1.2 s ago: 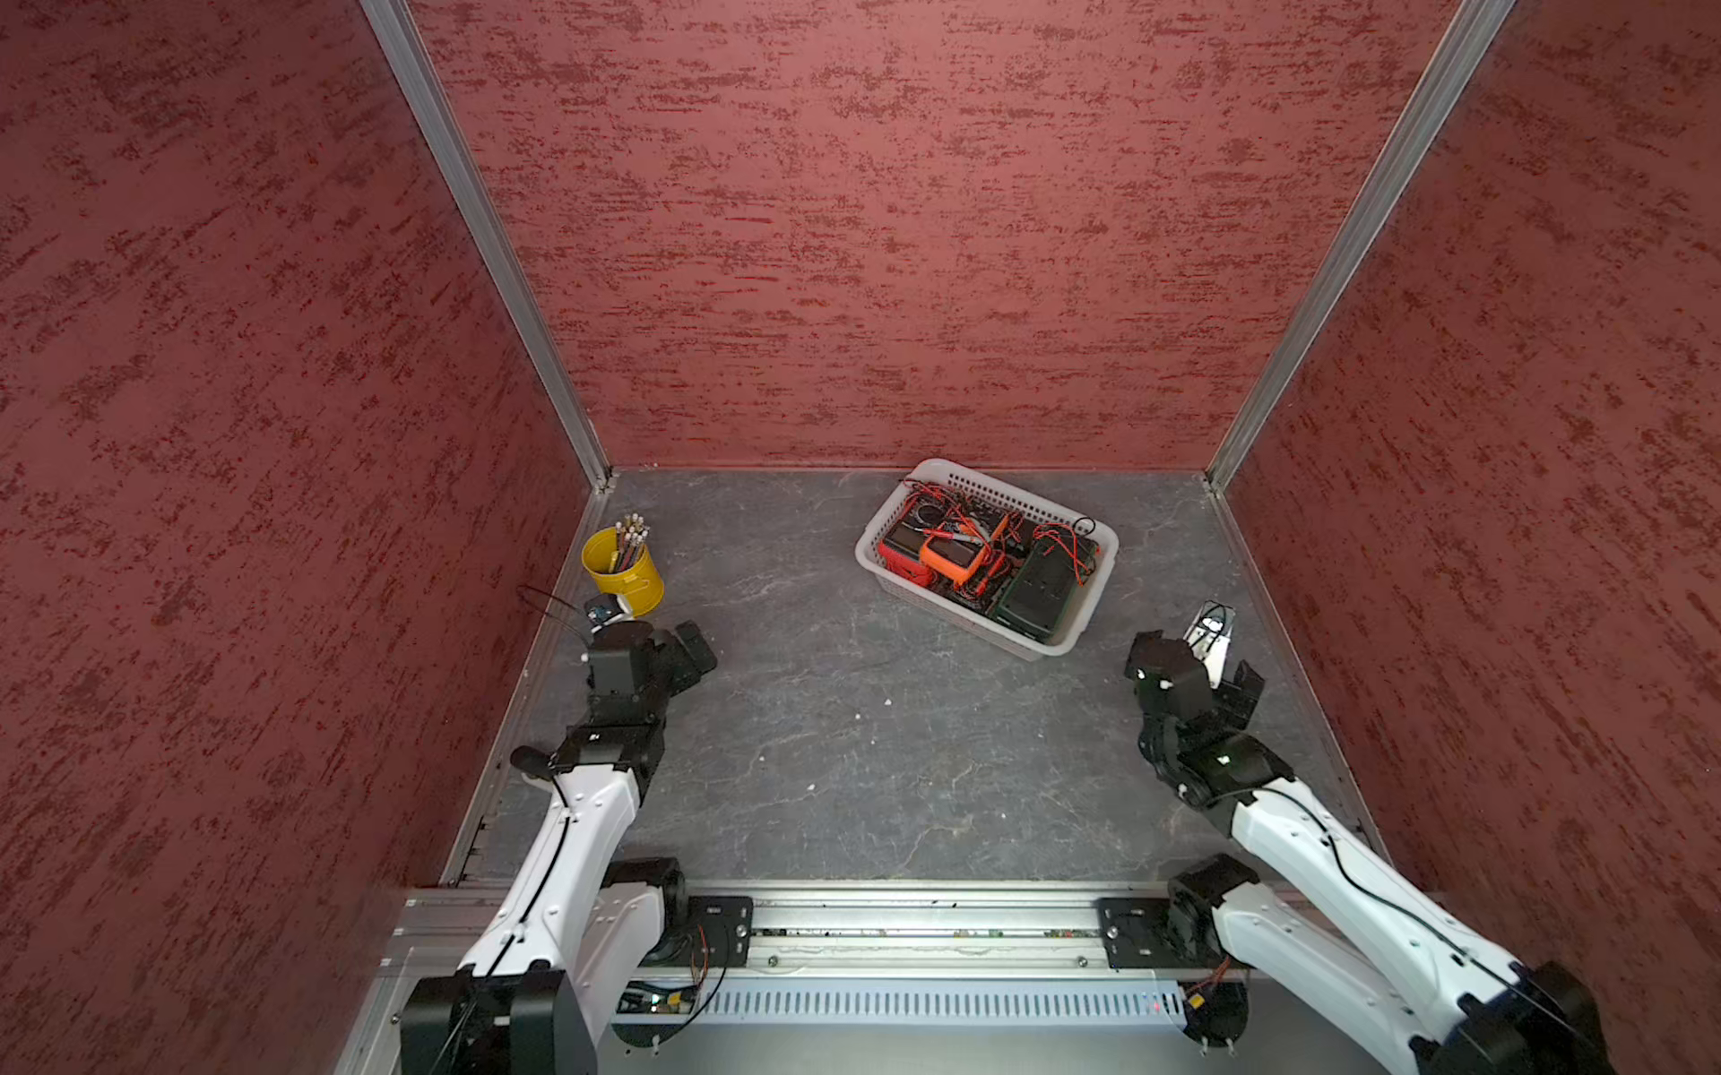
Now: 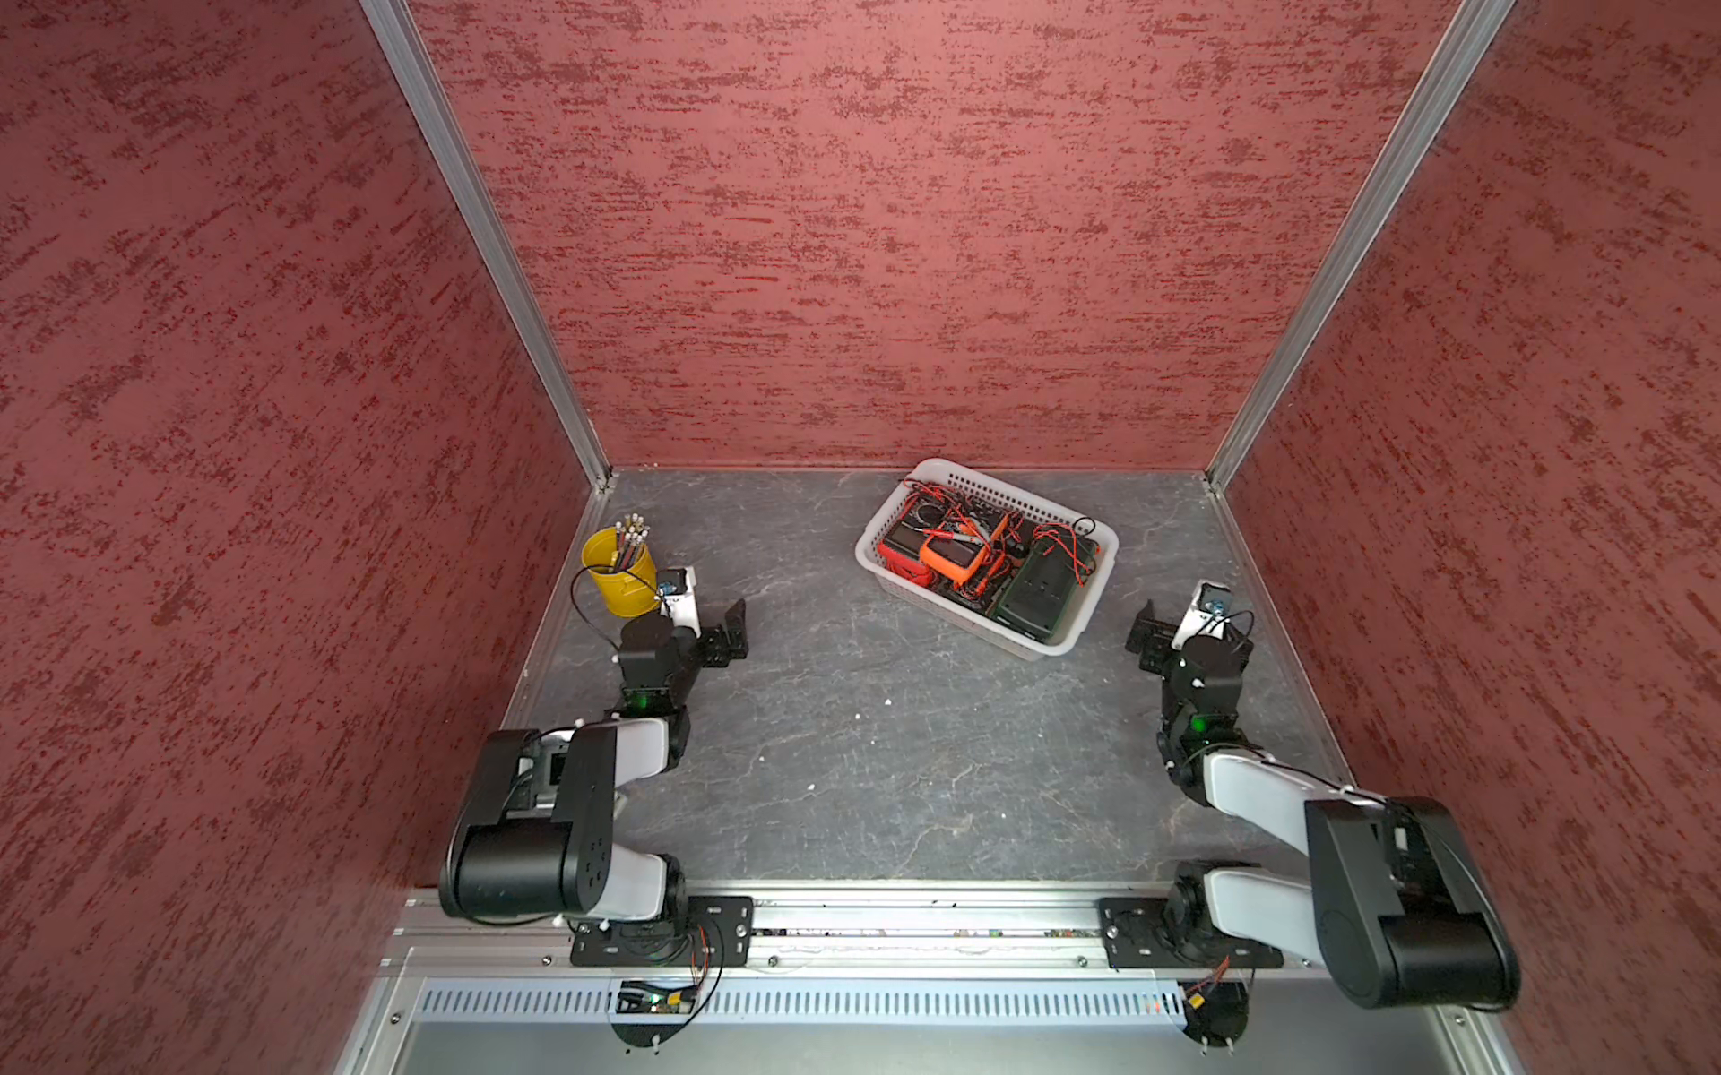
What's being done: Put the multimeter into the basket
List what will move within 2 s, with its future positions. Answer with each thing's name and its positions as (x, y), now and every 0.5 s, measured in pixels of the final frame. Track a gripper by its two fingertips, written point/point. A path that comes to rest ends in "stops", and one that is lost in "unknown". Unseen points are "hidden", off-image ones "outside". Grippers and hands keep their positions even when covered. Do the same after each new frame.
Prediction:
robot's right gripper: (1152, 604)/(1222, 622) (1130, 599)/(1199, 608) (1102, 611)/(1166, 617) (1105, 597)/(1169, 604) unknown

